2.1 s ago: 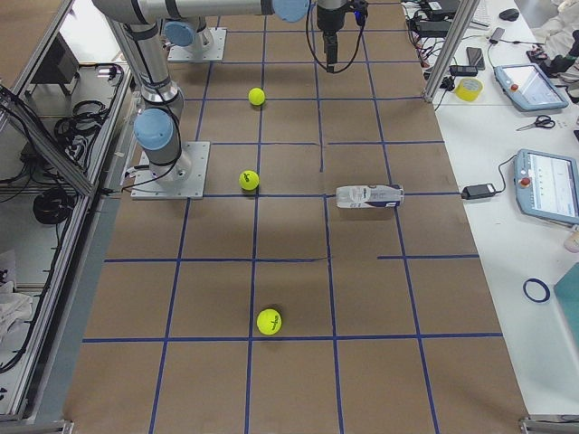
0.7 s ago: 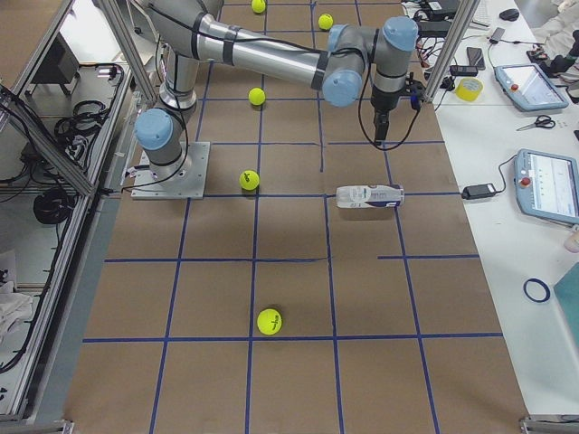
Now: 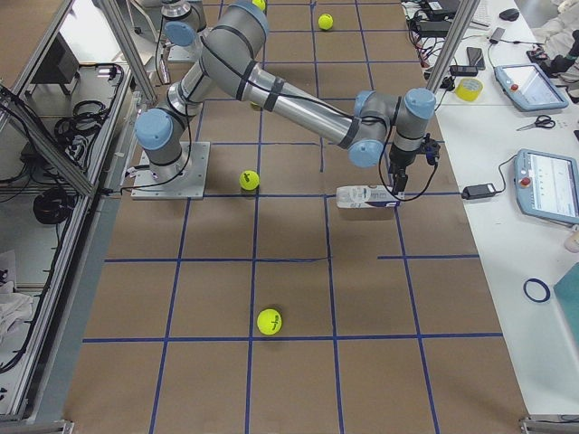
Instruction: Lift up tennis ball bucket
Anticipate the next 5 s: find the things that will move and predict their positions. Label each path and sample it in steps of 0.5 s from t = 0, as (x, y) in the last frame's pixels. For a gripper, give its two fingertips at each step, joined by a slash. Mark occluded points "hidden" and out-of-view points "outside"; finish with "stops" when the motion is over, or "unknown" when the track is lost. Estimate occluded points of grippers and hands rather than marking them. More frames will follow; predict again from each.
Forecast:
clear tennis ball can with white label: (369, 196) (369, 196) (369, 196) (369, 196) (368, 183) (366, 165) (364, 147) (360, 126) (355, 106) (346, 97) (336, 88)
robot's right gripper: (392, 174)/(395, 194) (391, 181)/(393, 201) (391, 189)/(394, 209) (389, 191)/(392, 210) (389, 193)/(392, 207) (390, 175)/(395, 188) (380, 136)/(389, 146) (368, 110)/(381, 116) (354, 93)/(368, 96) (338, 75)/(352, 75) (325, 72)/(338, 71)

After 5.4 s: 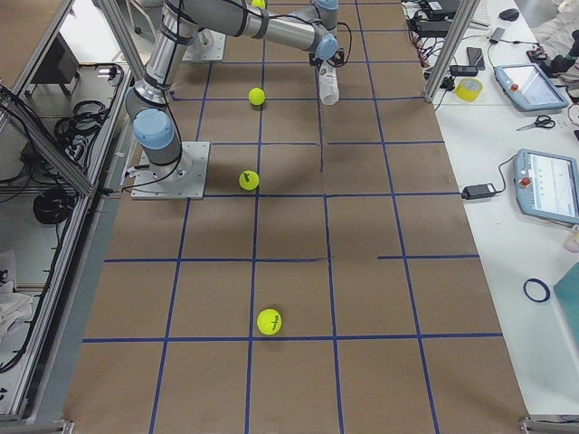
clear tennis ball can with white label: (328, 81) (324, 80) (320, 78) stops
robot's left gripper: outside outside outside outside outside outside outside (328, 21)/(332, 18) (329, 43)/(332, 39) (320, 56)/(324, 50) (319, 60)/(322, 54)
robot's right gripper: (319, 73)/(332, 72) (316, 70)/(329, 69) (309, 65)/(323, 66) (308, 63)/(327, 64) (315, 62)/(335, 64) (332, 63)/(354, 67) (339, 61)/(360, 70) (332, 47)/(350, 62) (324, 48)/(336, 63) (320, 45)/(329, 61) (320, 51)/(327, 68)

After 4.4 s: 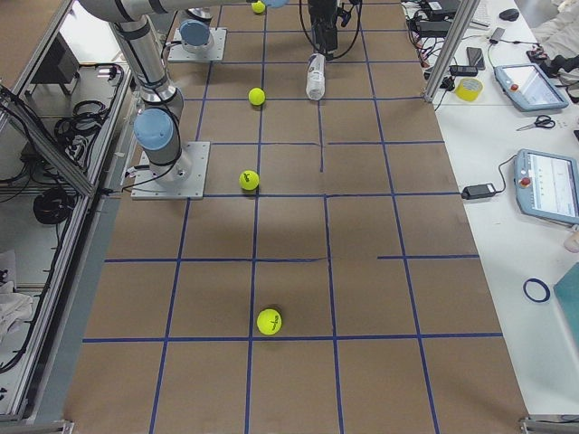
clear tennis ball can with white label: (316, 77) (316, 77) (316, 77) (316, 77) (322, 68) (332, 58) (341, 51) (348, 45) (351, 44) (351, 48) (351, 51)
robot's left gripper: (321, 54)/(324, 49) (319, 59)/(323, 53) (317, 62)/(320, 57) (320, 60)/(320, 59) (325, 52)/(325, 52) (335, 36)/(335, 36) (347, 35)/(347, 35) (346, 33)/(346, 33) (351, 40)/(351, 40) (351, 42)/(349, 45) (351, 21)/(344, 36)
robot's right gripper: (320, 44)/(330, 60) (320, 50)/(327, 67) (319, 54)/(324, 71) stops

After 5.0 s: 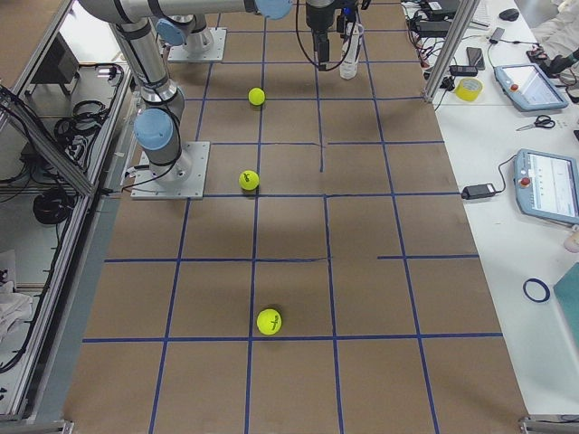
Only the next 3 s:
robot's left gripper: (351, 24)/(344, 38) (341, 3)/(333, 18) outside/(303, 10) outside outside stops

